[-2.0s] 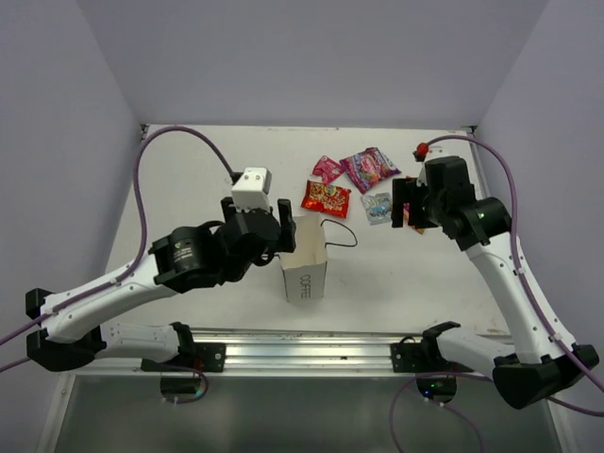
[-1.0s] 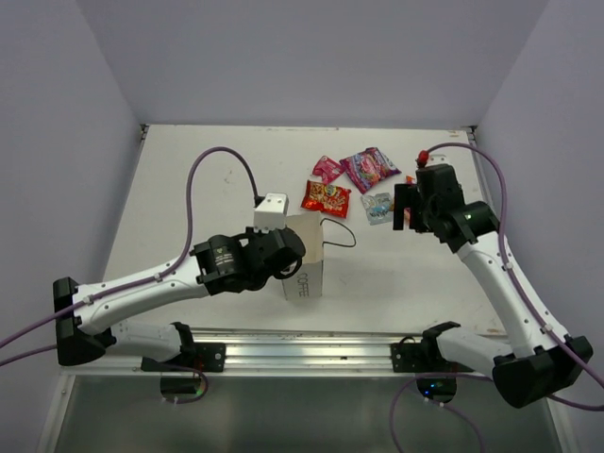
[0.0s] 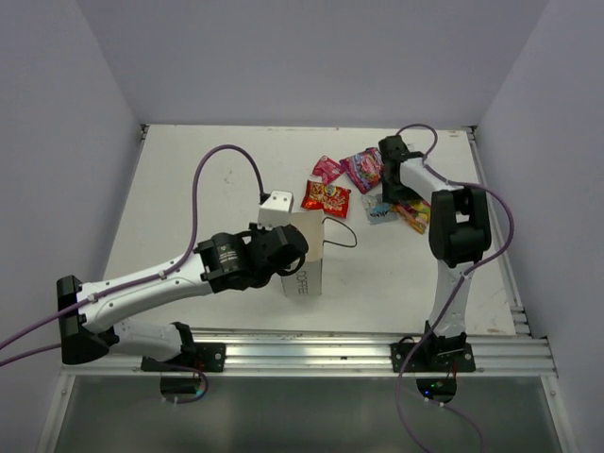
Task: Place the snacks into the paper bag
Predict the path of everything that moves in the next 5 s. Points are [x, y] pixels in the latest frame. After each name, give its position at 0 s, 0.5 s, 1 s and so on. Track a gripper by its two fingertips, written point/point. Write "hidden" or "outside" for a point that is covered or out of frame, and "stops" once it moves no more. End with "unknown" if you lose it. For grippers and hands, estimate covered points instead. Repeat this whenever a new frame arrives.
orange snack packet: [414, 214] [418, 213] [411, 175] [333, 175] [312, 206] [321, 240] [325, 256] [319, 245] [311, 250] [311, 250] [306, 251]
robot's left gripper: [279, 246]/[279, 246] [279, 243]/[279, 243] [282, 241]/[282, 241] [284, 240]/[284, 240] [286, 240]/[286, 240] [287, 240]/[287, 240] [290, 238]/[290, 238] [288, 239]/[288, 239] stops
robot's right gripper: [397, 203]/[419, 201] [415, 207]/[415, 207] [415, 170]/[415, 170] [341, 172]/[341, 172] [319, 203]/[319, 203] [322, 228]/[322, 228] [322, 245]/[322, 245] [307, 228]/[308, 228] [309, 186]/[327, 186] [357, 164]/[378, 167] [361, 163]/[381, 163]

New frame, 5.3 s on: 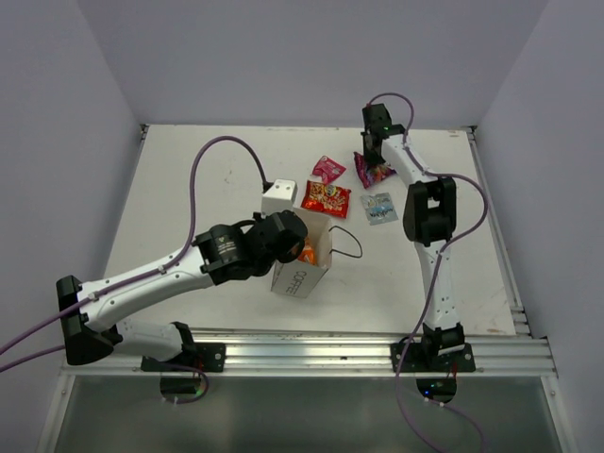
white paper coffee bag: [303, 253] [291, 256] stops
orange snack packet: [303, 251] [293, 258] [292, 256] [293, 256] [292, 258] [290, 260] [287, 260] stops
purple snack packet: [374, 169] [374, 171] [325, 194] [296, 215] [291, 238] [290, 248] [292, 250] [297, 259] stops
red snack packet: [327, 199] [327, 199] [327, 199] [327, 199] [327, 199] [327, 199] [327, 199] [327, 199] [328, 199] [335, 196] [320, 175]
robot's left gripper: [286, 238]/[286, 238] [279, 247]/[279, 247] [270, 248]/[270, 248] [272, 249]/[272, 249] [270, 249]/[270, 249] stops
robot's right gripper: [374, 165]/[375, 165] [373, 166]/[373, 166] [322, 162]/[322, 162] [294, 218]/[294, 218] [294, 239]/[294, 239] [298, 248]/[298, 248] [289, 219]/[297, 219] [313, 168]/[336, 170] [316, 194]/[338, 195] [336, 196]/[337, 196] [334, 169]/[334, 169]

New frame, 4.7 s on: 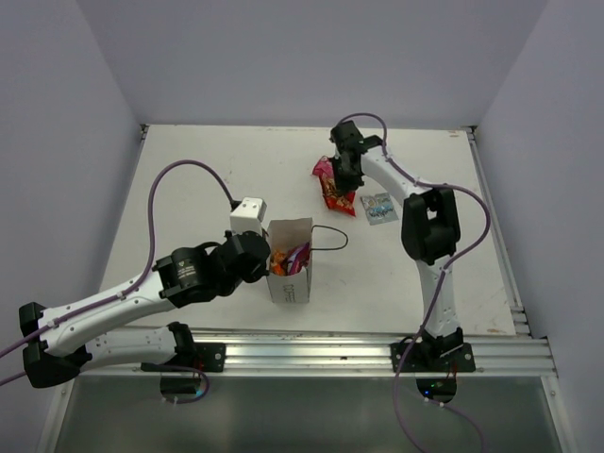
white paper coffee bag: [290, 260] [290, 260] [290, 260] [293, 261] [285, 261] [278, 260] stops
purple snack packet: [296, 259] [296, 259] [294, 261] hidden [288, 262] [279, 265] [272, 265] stops
red snack packet: [338, 194] [308, 162] [286, 237] [291, 251] [282, 243] [278, 243] [272, 245] stops
small silver-blue packet: [379, 209] [379, 209] [379, 209] hidden hidden hidden [379, 209] [379, 209] [385, 209] [382, 205] [305, 194]
robot's left gripper: [266, 252]/[266, 252] [268, 252]/[268, 252] [268, 251]/[268, 251] [268, 251]/[268, 251] [263, 252]/[263, 252] [259, 252]/[259, 252] stops
robot's right gripper: [341, 195]/[341, 195] [315, 161]/[315, 161] [290, 234]/[290, 234] [299, 249]/[299, 249] [286, 238]/[290, 237] [267, 220]/[289, 208] [357, 201]/[387, 197] [364, 197]/[385, 195] [378, 206]/[388, 205] [383, 206]/[383, 206] [303, 187]/[303, 187]

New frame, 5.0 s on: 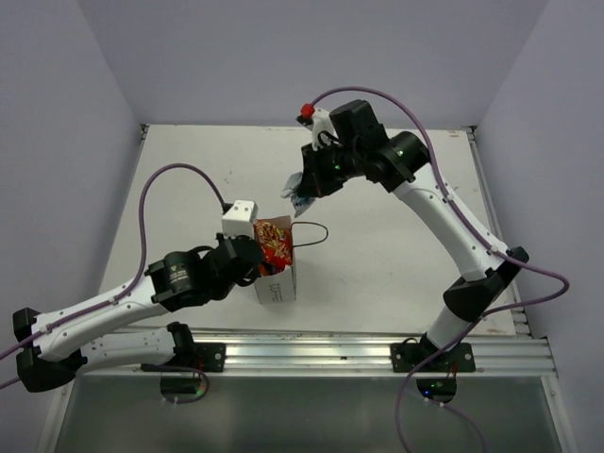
white paper coffee bag: [274, 259] [274, 259] [274, 259] [269, 259] [268, 259] [267, 258] stops
small silver-blue packet: [299, 193] [278, 249] [273, 259] [267, 258] [264, 258] [265, 257] [266, 255] stops
robot's right gripper: [301, 192]/[301, 192] [271, 251]/[271, 251] [271, 260]/[271, 260] [261, 250]/[261, 250] [260, 250]/[260, 250] [255, 240]/[266, 229] [274, 182]/[298, 170] [297, 167]/[318, 162] [324, 171]/[342, 169] [318, 168]/[335, 167] [326, 170]/[326, 170]

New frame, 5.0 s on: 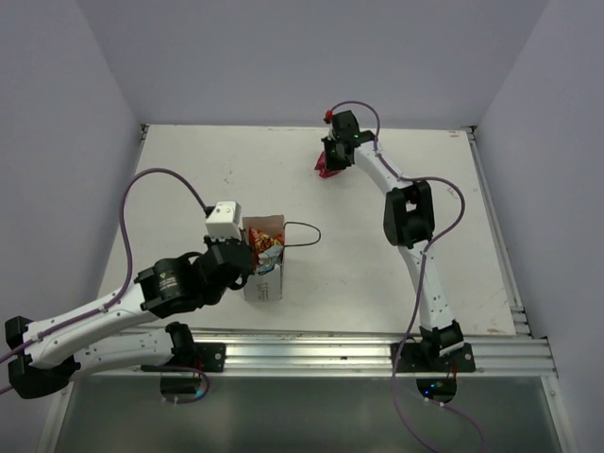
white paper coffee bag: [262, 258] [261, 259] [259, 260] [259, 260] [259, 260] [259, 260] [259, 261] [261, 261] [271, 261] [293, 260] [302, 258]
red snack packet: [264, 247] [261, 248] [258, 251] [257, 253] [257, 254] [257, 254] [257, 254] [259, 255] [269, 255] [288, 255] [298, 253]
small silver-blue packet: [270, 257] [266, 258] [263, 260] [261, 263] [261, 264] [261, 264] [261, 264] [262, 264] [271, 264] [294, 262] [304, 259]
small pink packet: [327, 164] [305, 163] [263, 219] [250, 251] [249, 254] [256, 253] [255, 252] [258, 252] [271, 249] [293, 246] [303, 242]
robot's left gripper: [250, 248]/[250, 248] [245, 252]/[245, 252] [241, 254]/[241, 254] [238, 254]/[238, 254] [235, 255]/[235, 255] [238, 254]/[238, 254] [239, 254]/[239, 254] [239, 255]/[239, 255] [265, 251]/[265, 251] [279, 251]/[279, 251] [286, 249]/[286, 249]
robot's right gripper: [327, 171]/[327, 171] [303, 166]/[303, 166] [272, 239]/[272, 239] [254, 261]/[254, 261] [253, 264]/[253, 264] [241, 241]/[249, 233] [261, 246]/[273, 237] [273, 247]/[280, 242] [293, 247]/[293, 247] [315, 246]/[315, 246] [329, 242]/[330, 242]

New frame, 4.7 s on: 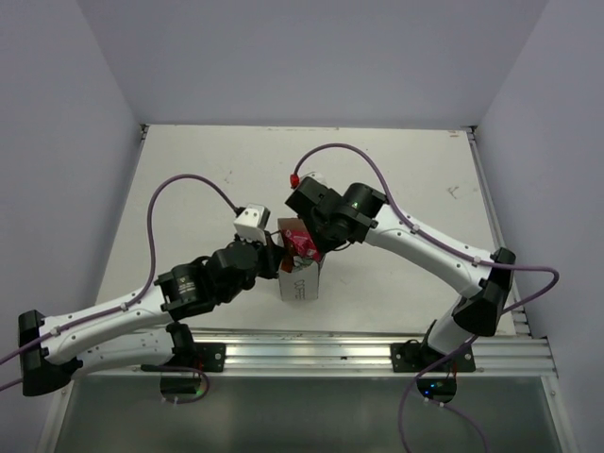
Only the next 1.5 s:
robot's left gripper: [284, 250]/[284, 250] [276, 246]/[290, 250] [236, 211]/[264, 211] [161, 233]/[199, 223]
robot's right gripper: [325, 243]/[325, 243] [318, 245]/[337, 236] [331, 222]/[356, 214] [387, 221]/[413, 217]

